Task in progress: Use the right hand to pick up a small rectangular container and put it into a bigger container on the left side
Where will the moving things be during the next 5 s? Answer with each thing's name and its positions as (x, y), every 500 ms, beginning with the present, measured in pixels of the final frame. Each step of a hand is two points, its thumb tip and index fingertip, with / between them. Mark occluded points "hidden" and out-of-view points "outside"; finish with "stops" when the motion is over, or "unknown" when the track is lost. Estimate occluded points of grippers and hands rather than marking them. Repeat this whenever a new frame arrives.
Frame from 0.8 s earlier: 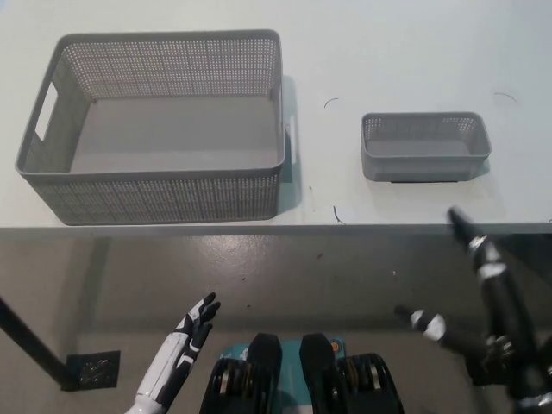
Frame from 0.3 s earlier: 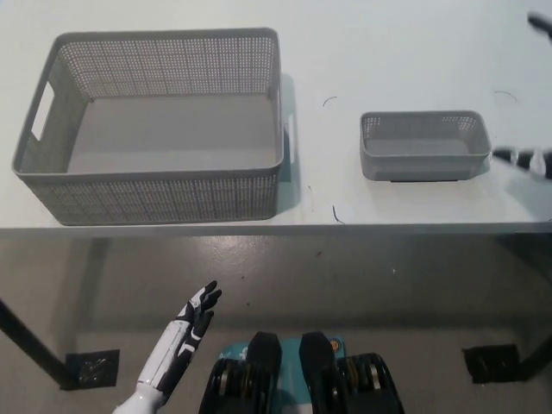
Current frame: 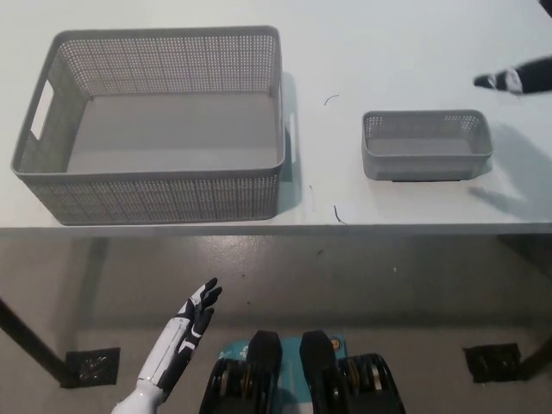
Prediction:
small gray rectangular basket: (428, 145) (428, 145) (428, 145) (428, 145) (428, 145) (428, 147) (418, 137) (412, 61) hidden (185, 0) (119, 48)
left robot hand: (212, 309)/(216, 279) (212, 304)/(216, 274) (210, 301)/(215, 271) (209, 298)/(214, 269) (211, 296)/(216, 267) (212, 292)/(217, 263) (212, 292)/(218, 262) (212, 291)/(218, 261) (211, 289)/(217, 260) (215, 290)/(222, 260) (215, 291)/(223, 261)
right robot hand: (474, 82)/(524, 0) (453, 84)/(453, 6) (432, 96)/(402, 25) (421, 129)/(395, 65) (426, 164)/(404, 101) (427, 183)/(405, 115) (406, 166)/(405, 103) (391, 90)/(410, 17) outside outside (110, 84)/(109, 0)

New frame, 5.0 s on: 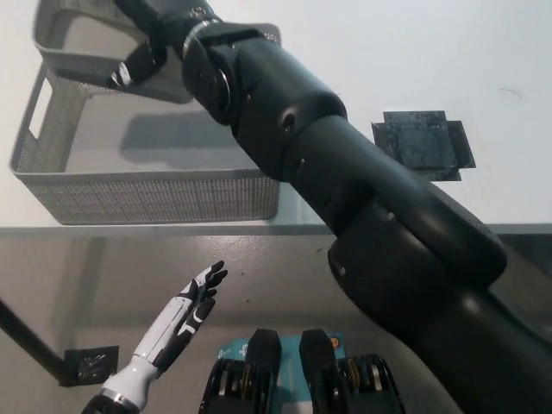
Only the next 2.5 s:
small gray rectangular basket: (119, 48) (157, 80) (171, 121) (177, 138) stops
left robot hand: (215, 291)/(223, 261) (218, 290)/(230, 253) (222, 285)/(234, 248) (224, 285)/(237, 247) (226, 285)/(238, 250) (227, 286)/(238, 252)
right robot hand: (110, 84)/(109, 0) (145, 115)/(128, 24) (153, 71)/(160, 7) outside (381, 62)/(427, 0) (356, 212)/(387, 121)

